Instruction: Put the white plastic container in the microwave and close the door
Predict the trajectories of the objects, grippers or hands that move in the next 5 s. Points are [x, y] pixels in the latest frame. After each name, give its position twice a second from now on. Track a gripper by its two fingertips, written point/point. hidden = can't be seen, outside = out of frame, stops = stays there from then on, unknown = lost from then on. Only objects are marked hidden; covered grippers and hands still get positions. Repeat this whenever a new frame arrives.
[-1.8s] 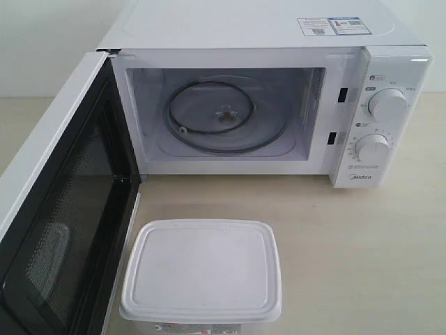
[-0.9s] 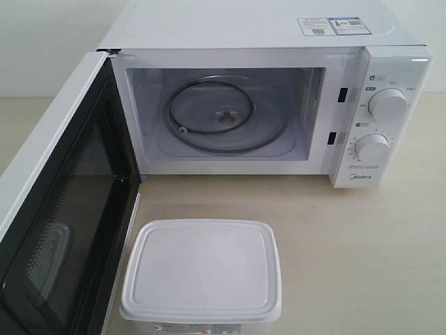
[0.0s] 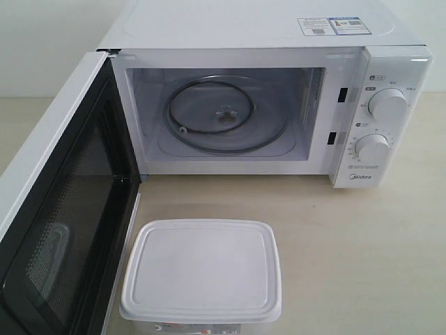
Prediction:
white plastic container: [201, 277] [201, 277] [201, 277] [201, 277] [201, 277] [201, 277] [202, 272] [200, 257] [196, 247] [192, 238] [192, 238]
robot's right gripper: outside outside outside [418, 139]/[418, 139] [307, 207]/[307, 207] [270, 298]/[270, 297] outside [260, 286]/[260, 286] [256, 215]/[256, 215] [255, 225]/[255, 225] [267, 236]/[267, 236]

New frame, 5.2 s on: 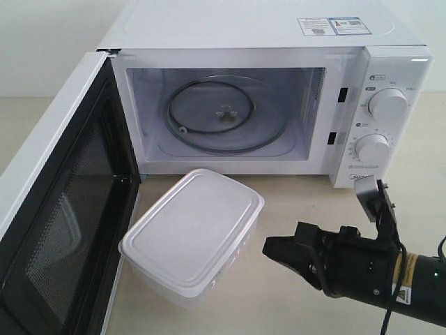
white plastic container: [192, 238] [192, 238] [190, 237] [189, 237] [186, 237] [209, 188] [237, 151] [238, 136] [229, 120] [229, 100] [233, 108]
robot's right gripper: [264, 245]/[265, 245] [253, 243]/[264, 265] [225, 228]/[239, 252] [226, 231]/[234, 244] [225, 236]/[228, 241] [245, 191]/[248, 196] [267, 162]/[268, 169] [251, 153]/[251, 159] [244, 132]/[245, 138] [237, 109]/[238, 115] [241, 120]/[242, 126]

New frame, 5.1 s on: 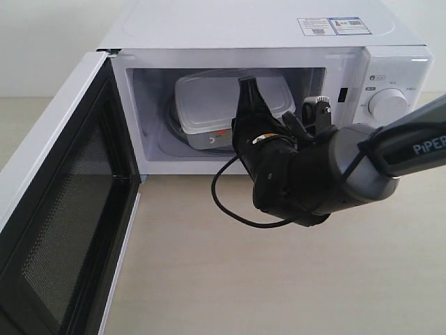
robot's right gripper: [242, 118]/[243, 124] [239, 104]/[244, 132] [241, 98]/[247, 128] [228, 104]/[233, 135] [177, 134]/[202, 152] [184, 177]/[185, 177] [217, 163]/[218, 163] [226, 156]/[226, 156] [226, 129]/[226, 129] [219, 149]/[219, 149] [221, 187]/[221, 187]

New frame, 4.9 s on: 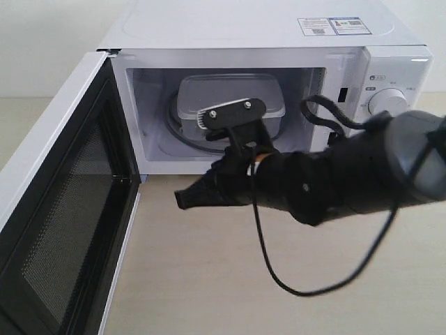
white microwave door: [61, 216] [61, 216] [61, 216] [61, 216] [61, 216] [61, 216] [61, 216] [61, 216] [98, 216] [135, 216] [197, 194]
robot's left gripper: outside outside outside outside outside outside outside outside [26, 205]/[28, 205] [109, 197]/[110, 198] [161, 164]/[163, 164]
robot's right gripper: [209, 176]/[209, 176] [263, 189]/[264, 189] [268, 189]/[268, 189] [270, 172]/[270, 172] [271, 163]/[271, 163] [275, 146]/[275, 146] [302, 166]/[302, 166] [411, 156]/[411, 156] [410, 164]/[410, 164] [375, 149]/[375, 149] [352, 173]/[352, 173]

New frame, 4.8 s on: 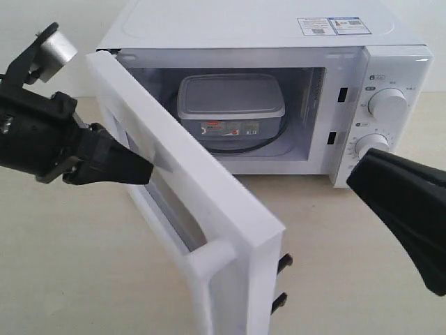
white microwave door: [186, 204] [213, 180] [220, 171] [223, 169] [226, 162] [227, 161] [227, 161] [227, 160] [232, 145] [233, 138] [233, 134]
robot's left gripper: [153, 173]/[155, 173] [150, 119]/[152, 120] [97, 42]/[100, 42] outside outside stops
robot's right gripper: [357, 167]/[357, 167] [326, 195]/[326, 195] [268, 187]/[268, 187] [199, 223]/[199, 222] [187, 146]/[187, 146] [115, 128]/[115, 128] [253, 107]/[253, 107] [283, 148]/[283, 148] [316, 103]/[316, 103] [315, 69]/[315, 69] [317, 117]/[317, 117]

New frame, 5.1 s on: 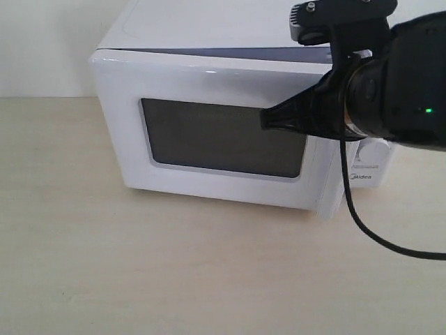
white microwave door: [233, 133] [232, 128] [232, 126] [231, 123] stops
robot's right gripper: [320, 109]/[320, 109] [325, 86]/[325, 86] [315, 101]/[315, 101] [324, 88]/[324, 88] [327, 79]/[327, 79] [273, 106]/[273, 106] [276, 117]/[276, 117] [277, 115]/[277, 115] [395, 10]/[396, 10] outside outside

